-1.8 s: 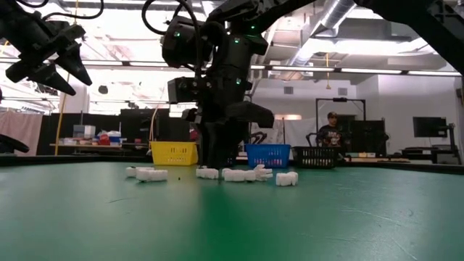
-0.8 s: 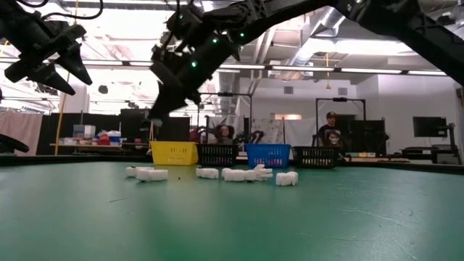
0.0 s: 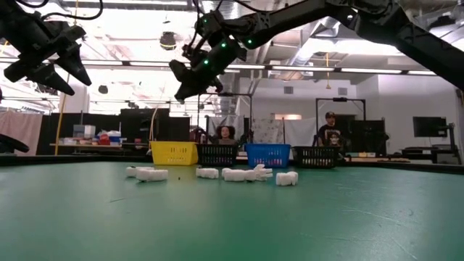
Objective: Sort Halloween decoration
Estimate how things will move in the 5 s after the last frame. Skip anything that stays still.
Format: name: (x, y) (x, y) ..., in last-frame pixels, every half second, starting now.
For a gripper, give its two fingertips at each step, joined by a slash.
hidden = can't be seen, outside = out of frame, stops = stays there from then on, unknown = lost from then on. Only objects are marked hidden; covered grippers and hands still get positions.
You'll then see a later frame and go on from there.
white plastic fangs: (182, 99) (188, 119) hidden hidden hidden hidden hidden hidden hidden hidden hidden
robot's right gripper: (178, 96)/(180, 96) (184, 115)/(188, 116) (176, 107)/(186, 110) (143, 82)/(146, 90) (146, 107)/(144, 112) (132, 123)/(131, 125) (129, 160)/(127, 158) (150, 187)/(148, 184) (138, 152)/(139, 152) (168, 114)/(170, 114) (180, 116)/(189, 119)

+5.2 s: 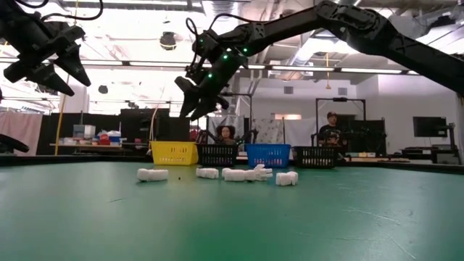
white plastic fangs: (287, 179) (287, 179) (287, 179) (287, 179) (287, 179) (287, 179) (288, 179) (295, 178) (301, 178) (255, 123) hidden
robot's left gripper: (75, 94)/(90, 85) (75, 94)/(90, 85) (78, 93)/(92, 82) (98, 77)/(108, 61) (103, 72)/(111, 55) (108, 72)/(117, 56) (114, 82)/(124, 69) (114, 88)/(126, 76) stops
robot's right gripper: (181, 116)/(192, 119) (185, 117)/(194, 120) (213, 67)/(219, 74) outside/(298, 3) (331, 32)/(334, 40) (297, 113)/(299, 119) (295, 178)/(278, 170) (301, 208)/(287, 204) (297, 193)/(294, 192) (246, 114)/(246, 115) (198, 97)/(200, 98)

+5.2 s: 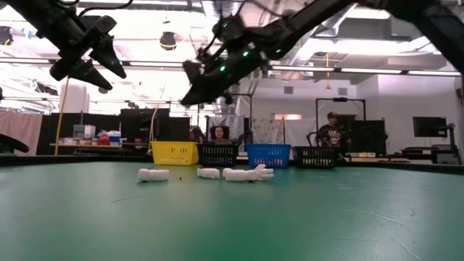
robot's left gripper: (113, 88)/(126, 77) (113, 88)/(125, 77) (113, 88)/(125, 77) (114, 87)/(126, 76) (121, 82)/(131, 69) (123, 79)/(134, 66) (123, 79)/(134, 66) (124, 81)/(134, 69) (133, 85)/(143, 73) (137, 80)/(147, 66) (138, 79)/(146, 64)
robot's right gripper: (183, 102)/(185, 102) (171, 124)/(177, 125) (178, 110)/(187, 113) (222, 16)/(224, 22) outside/(297, 4) (291, 38)/(291, 49) (270, 103)/(272, 111) (276, 161)/(280, 165) (275, 159)/(275, 159) (253, 135)/(254, 136) (276, 139)/(279, 138)

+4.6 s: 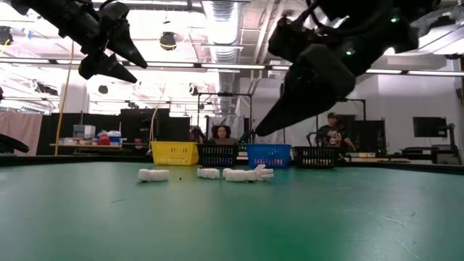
robot's right gripper: (254, 133)/(255, 133) (276, 139)/(280, 139) (262, 156)/(268, 155) (257, 165)/(265, 164) (257, 182)/(267, 181) (262, 181)/(264, 181) (240, 124)/(242, 124) (195, 92)/(197, 93) (179, 112)/(185, 114) (182, 100)/(194, 105) (258, 36)/(261, 47)

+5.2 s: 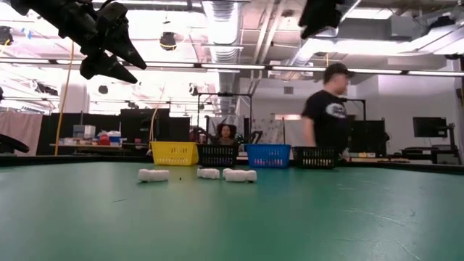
robot's right gripper: (295, 28)/(299, 39) (277, 83)/(283, 94) (224, 146)/(236, 151) (223, 181)/(235, 182) (228, 160)/(228, 160) (221, 107)/(223, 109) (220, 166)/(235, 171) (239, 189)/(251, 190) (240, 178)/(244, 179) (204, 116)/(206, 116) (207, 87)/(209, 88)

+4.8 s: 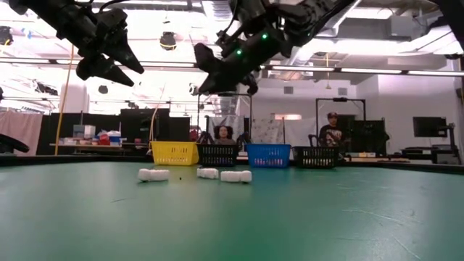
white plastic fangs: (207, 173) (207, 173) (207, 173) (207, 173) (207, 173) (207, 173) (207, 173) (207, 173) (201, 159) (176, 106) hidden
robot's right gripper: (202, 92)/(204, 92) (200, 88)/(202, 89) (176, 108)/(178, 109) (175, 116)/(188, 121) (213, 92)/(220, 98) (195, 119)/(208, 125) (199, 146)/(215, 150) (194, 180)/(210, 182) (187, 164)/(191, 165) (174, 103)/(177, 104) (183, 97)/(185, 98)

